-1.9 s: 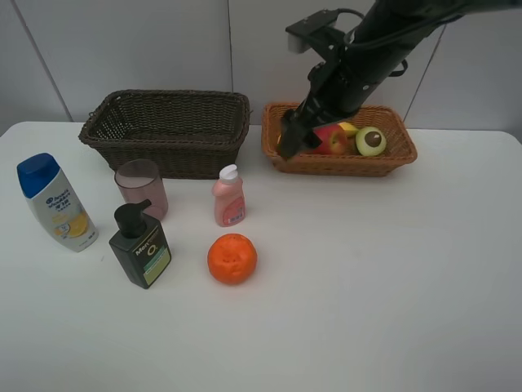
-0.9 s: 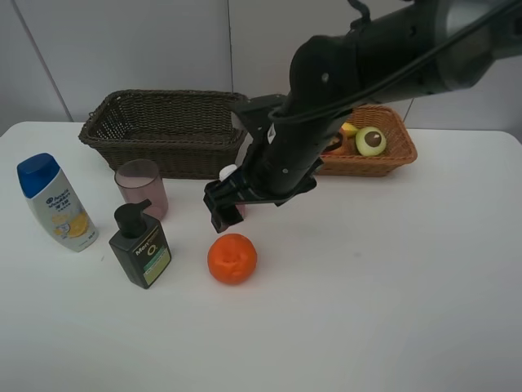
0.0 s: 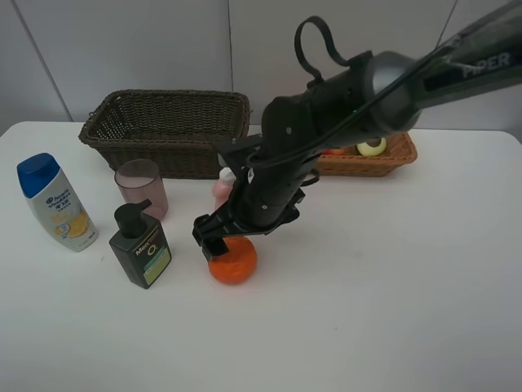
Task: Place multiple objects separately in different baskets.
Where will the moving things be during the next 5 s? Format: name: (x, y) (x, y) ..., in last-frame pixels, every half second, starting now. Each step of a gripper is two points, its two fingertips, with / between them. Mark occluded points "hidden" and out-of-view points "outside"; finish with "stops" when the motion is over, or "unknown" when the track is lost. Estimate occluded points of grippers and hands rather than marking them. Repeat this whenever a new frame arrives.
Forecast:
orange: (232, 258) (234, 258) (236, 258) (238, 259) (241, 261) (245, 262) (255, 237) (283, 169) (318, 123) (350, 100) (372, 90)
right gripper: (214, 258)/(268, 232) (215, 262)/(267, 236) (215, 267)/(266, 241) (217, 271)/(266, 245) (219, 274)/(265, 248) (223, 277)/(265, 249) (234, 255)/(271, 224) (264, 184)/(298, 159) (299, 135)/(333, 114) (333, 110)/(367, 92) (356, 98)/(390, 82)

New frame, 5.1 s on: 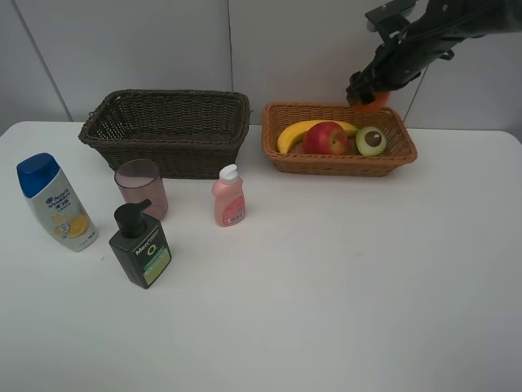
orange: (371, 95) (369, 99) (352, 131) stops
red apple: (325, 140) (325, 140) (323, 138) (317, 135) stops
avocado half: (370, 141) (370, 141) (381, 140) stops
right gripper: (354, 103)/(389, 87) (351, 107)/(387, 91) (345, 107)/(394, 90) (345, 107)/(394, 90) (345, 107)/(394, 90) (360, 90)/(411, 77) (396, 106)/(454, 89) (440, 170)/(496, 169) (486, 235)/(520, 243) (515, 276)/(520, 286) outside

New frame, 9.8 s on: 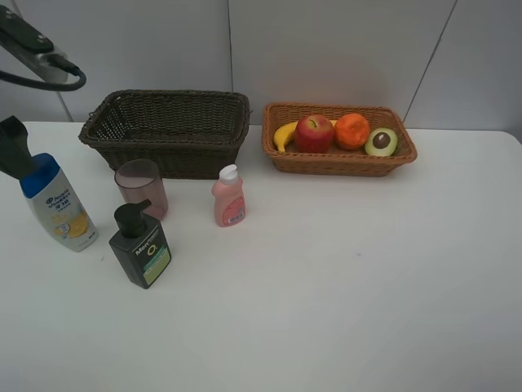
white shampoo bottle with blue cap: (57, 203) (57, 203) (57, 203) (58, 203) (58, 203) (55, 203) (51, 183) (47, 119) (58, 68) (80, 66) (103, 81)
left gripper: (29, 175)/(2, 157) (56, 193)/(27, 174) (60, 198)/(33, 180) (63, 204)/(39, 187) (67, 209)/(45, 193) (65, 209)/(46, 194) (61, 187)/(45, 174) (58, 119)/(42, 107) (67, 66)/(51, 55) (86, 65)/(71, 56) (106, 84)/(94, 73)

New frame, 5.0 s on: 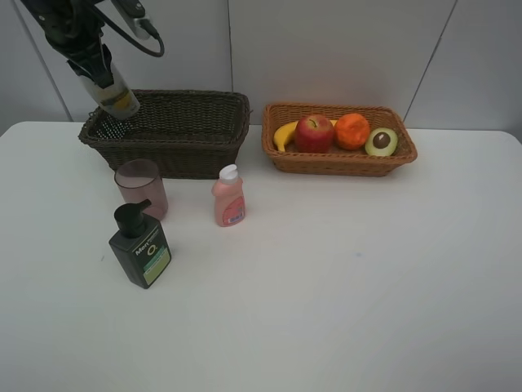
white shampoo bottle with blue cap: (105, 82) (113, 105) (114, 106) (115, 106) (116, 107) (122, 115) (129, 122) (129, 123) (129, 124) (130, 132) (130, 138)
left gripper: (108, 85)/(95, 74) (110, 109)/(111, 96) (111, 110)/(112, 97) (112, 111)/(113, 98) (113, 112)/(113, 99) (113, 115)/(114, 96) (114, 118)/(114, 94) (112, 120)/(113, 96) (106, 113)/(105, 89) (100, 108)/(88, 87) (109, 110)/(82, 91)

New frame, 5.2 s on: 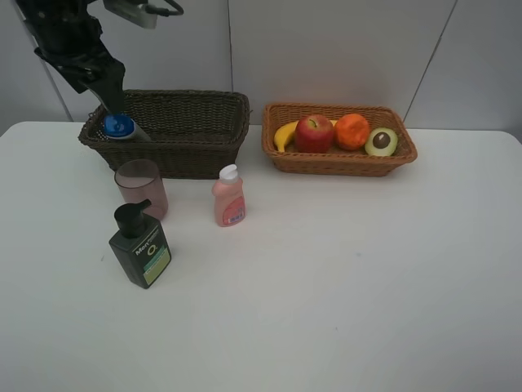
translucent pink cup: (142, 190) (142, 190) (141, 192) (137, 198) (142, 195) (144, 193) (144, 198) (138, 192) (129, 180) (128, 158) (147, 114)
left gripper: (117, 111)/(84, 91) (123, 148)/(89, 128) (124, 188)/(90, 165) (137, 195)/(102, 174) (139, 194)/(104, 175) (137, 192)/(110, 180) (131, 190)/(119, 185) (123, 180)/(116, 176) (113, 167)/(107, 163) (113, 145)/(106, 141) (130, 101)/(123, 98)

